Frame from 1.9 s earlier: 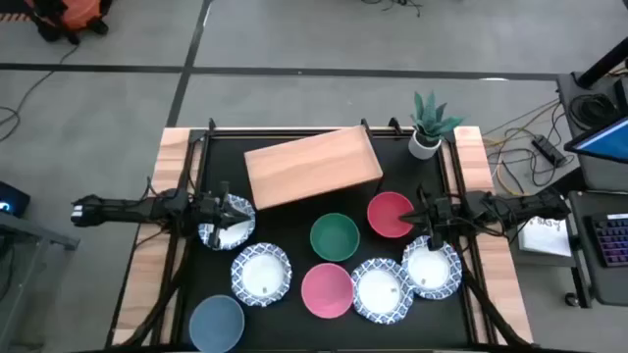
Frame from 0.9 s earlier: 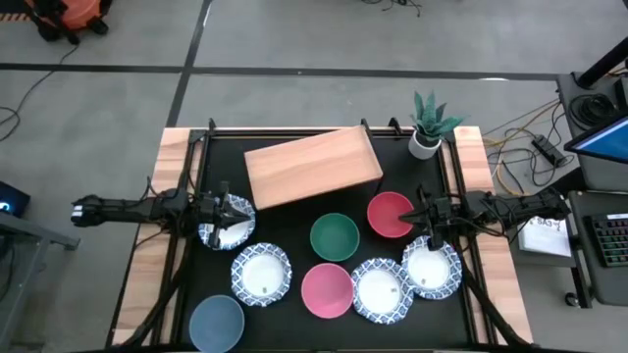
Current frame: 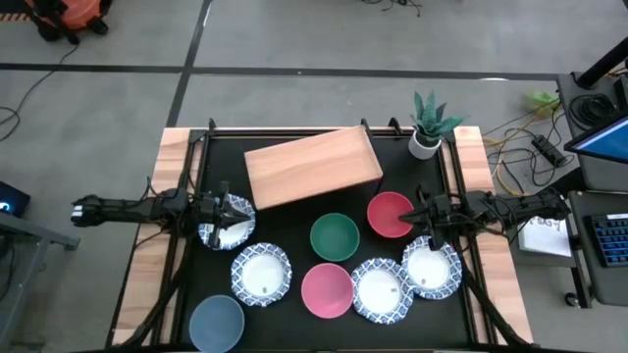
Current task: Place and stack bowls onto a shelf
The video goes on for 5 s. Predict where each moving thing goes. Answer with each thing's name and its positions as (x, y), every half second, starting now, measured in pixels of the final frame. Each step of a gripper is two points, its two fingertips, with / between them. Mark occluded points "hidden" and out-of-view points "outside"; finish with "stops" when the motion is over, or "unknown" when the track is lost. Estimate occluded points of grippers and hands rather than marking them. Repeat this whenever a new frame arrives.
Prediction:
left gripper: (250, 218)/(250, 217) (245, 213)/(245, 211) (199, 203)/(200, 200) (214, 199)/(215, 197) (229, 195)/(230, 193) (238, 188)/(238, 186) stops
right gripper: (398, 218)/(398, 219) (409, 207)/(409, 209) (394, 192)/(394, 194) (390, 203)/(390, 205) (386, 213)/(387, 216) (378, 218)/(385, 227) (365, 211)/(380, 227) (361, 218)/(380, 217) (363, 225)/(379, 218) (372, 222)/(376, 220) (367, 217)/(371, 215)

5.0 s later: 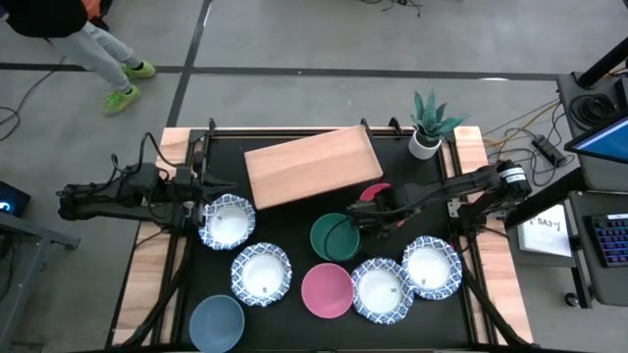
red bowl: (383, 206) (352, 183) (341, 156) (348, 139) stops
left gripper: (237, 186)/(237, 184) (237, 186)/(237, 184) (237, 186)/(237, 184) (237, 186)/(237, 184) (237, 186)/(237, 185) (238, 187)/(238, 185) (249, 193)/(249, 191) (252, 196)/(252, 194) (251, 214)/(251, 212) (242, 245)/(243, 243) (236, 251)/(238, 249)
right gripper: (367, 217)/(371, 215) (344, 198)/(347, 195) (336, 173)/(339, 170) (342, 156)/(346, 152) (341, 163)/(350, 155) (347, 180)/(361, 163) (343, 243)/(343, 235) (355, 231)/(356, 223) (356, 229)/(356, 222) (353, 231)/(354, 224) (359, 227)/(360, 221)

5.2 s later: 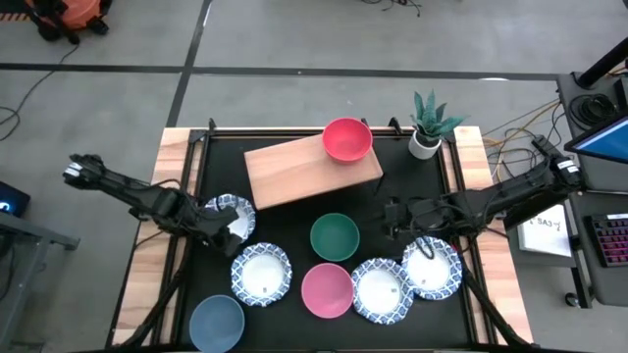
blue-and-white patterned bowl: (227, 222) (227, 222) (227, 222) (227, 222) (227, 222) (227, 223) (228, 228) (243, 225) (271, 176) (282, 155) (286, 154)
left gripper: (234, 251)/(237, 248) (221, 246)/(232, 221) (215, 244)/(231, 211) (212, 244)/(227, 215) (211, 243)/(222, 225) (212, 240)/(218, 232) (212, 239)/(215, 236) (225, 238)/(227, 235) (255, 206)/(257, 203) (269, 180)/(270, 177) (275, 177)/(276, 174)
right gripper: (362, 225)/(363, 219) (368, 215)/(368, 209) stops

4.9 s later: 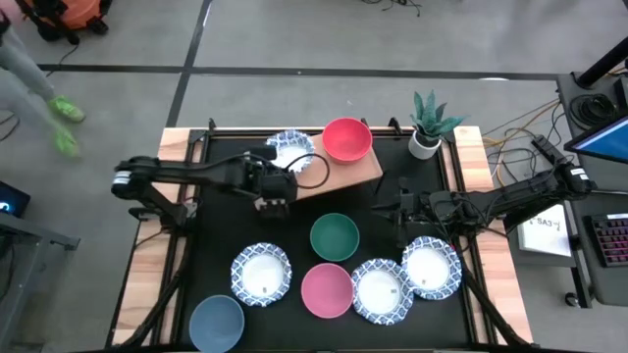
green bowl: (335, 236) (335, 236) (335, 236) (335, 236) (335, 236) (335, 236) (335, 238) (333, 239) (336, 222) (343, 193) (349, 164)
left gripper: (276, 176)/(277, 174) (272, 181)/(273, 177) (277, 196)/(267, 157) (277, 203)/(256, 175) (274, 202)/(253, 176) (272, 202)/(249, 176) stops
right gripper: (371, 212)/(371, 206) (371, 213)/(371, 207) (366, 212)/(367, 206) (354, 217)/(357, 210) (348, 224)/(354, 210) (341, 230)/(352, 211) (343, 227)/(351, 214) (343, 225)/(348, 219) (348, 207)/(351, 203) (355, 177)/(359, 174) (363, 147)/(367, 144)

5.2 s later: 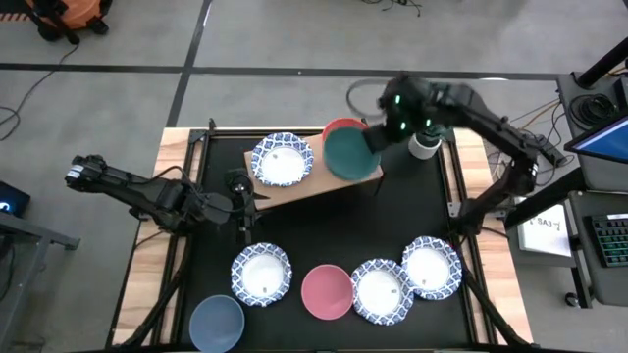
green bowl: (351, 153) (349, 132) stops
left gripper: (270, 198)/(245, 174) (270, 198)/(245, 174) (270, 198)/(245, 174) (270, 198)/(245, 174) (269, 198)/(245, 174) (268, 198)/(244, 174) (267, 198)/(243, 174) (267, 198)/(243, 174) (266, 207)/(244, 182) (251, 254)/(243, 229) (241, 276)/(242, 255)
right gripper: (366, 135)/(370, 132) (359, 114)/(362, 110) (356, 115)/(359, 110) (360, 119)/(357, 109) (352, 127)/(342, 113) (336, 137)/(325, 114) (338, 144)/(327, 106) (345, 147)/(331, 106) (351, 177)/(354, 138) (351, 216)/(369, 184) (349, 230)/(371, 201)

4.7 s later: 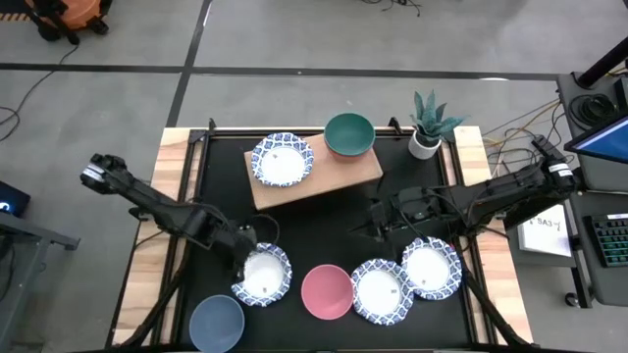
blue-and-white patterned bowl: (261, 275) (261, 275) (261, 274) (260, 274) (265, 275) (270, 193) (271, 155) (276, 157) stops
left gripper: (241, 280)/(241, 257) (241, 272)/(242, 254) (240, 270)/(243, 255) (244, 269)/(244, 263) (250, 253)/(249, 253) (246, 180)/(245, 182) (247, 156)/(244, 158) (257, 159)/(252, 163) (254, 160)/(246, 170) (262, 169)/(262, 179) (266, 176)/(268, 187)

